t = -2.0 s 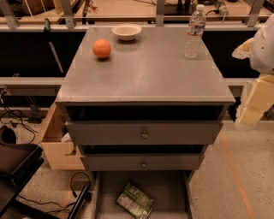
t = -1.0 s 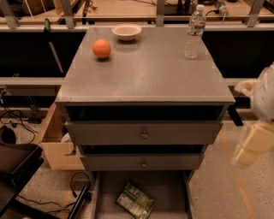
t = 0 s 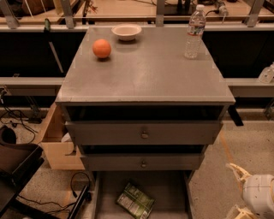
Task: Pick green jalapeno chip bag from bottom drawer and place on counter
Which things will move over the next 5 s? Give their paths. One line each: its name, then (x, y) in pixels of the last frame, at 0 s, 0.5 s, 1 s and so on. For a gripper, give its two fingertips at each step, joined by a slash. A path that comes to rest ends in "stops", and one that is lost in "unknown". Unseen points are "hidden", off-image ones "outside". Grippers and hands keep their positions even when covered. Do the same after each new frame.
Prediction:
white robot gripper with yellow fingers: (227, 165)/(223, 217) (225, 165)/(220, 217) (206, 169)/(195, 217) (183, 173)/(168, 217) (168, 173)/(151, 215) (158, 173)/(138, 214) (155, 176)/(135, 216) (158, 182)/(138, 217) (159, 185)/(139, 217) (157, 186)/(138, 217) (151, 187)/(133, 217)

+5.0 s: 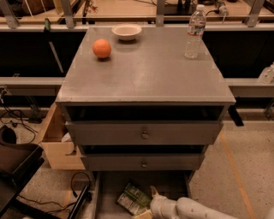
green jalapeno chip bag: (135, 201) (135, 201) (135, 201) (135, 201) (135, 201) (135, 201) (131, 206) stops
white robot gripper with yellow fingers: (151, 187)/(133, 217) (147, 185)/(129, 216) (145, 184)/(127, 214) (144, 184)/(126, 213) (143, 184)/(124, 213) (140, 187)/(122, 213) (134, 193)/(122, 210) (131, 195)/(123, 207) (129, 198)/(124, 205) stops

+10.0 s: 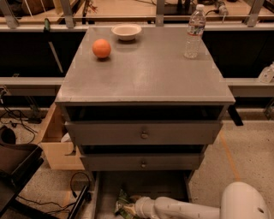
green jalapeno chip bag: (131, 207) (133, 207) (135, 207) (136, 203) (137, 201) (140, 197) (144, 187) (145, 183) (146, 169) (146, 166) (154, 179)
white robot gripper with yellow fingers: (130, 197)/(123, 207) (132, 199)/(127, 204) (133, 198)/(129, 203) (134, 195)/(130, 200) (134, 194)/(130, 199) (137, 190)/(133, 196) (142, 181)/(137, 187) (142, 176)/(138, 182) (143, 162)/(139, 168) (142, 157)/(138, 164) (149, 170)/(146, 179)

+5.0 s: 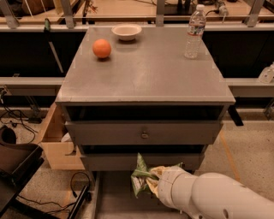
green jalapeno chip bag: (154, 179) (158, 171) (174, 151) (192, 124) (200, 92) (203, 82) (196, 77) (184, 70) (176, 68) (175, 68) (172, 71)
white robot gripper with yellow fingers: (149, 170)/(146, 179) (154, 162)/(150, 170) (171, 139)/(167, 147) (190, 108)/(186, 116) (200, 74)/(196, 83) (203, 64)/(198, 72) (196, 59)/(191, 66) (184, 53)/(180, 60) (176, 51)/(172, 58) (175, 51)/(171, 58) (173, 50)/(167, 62)

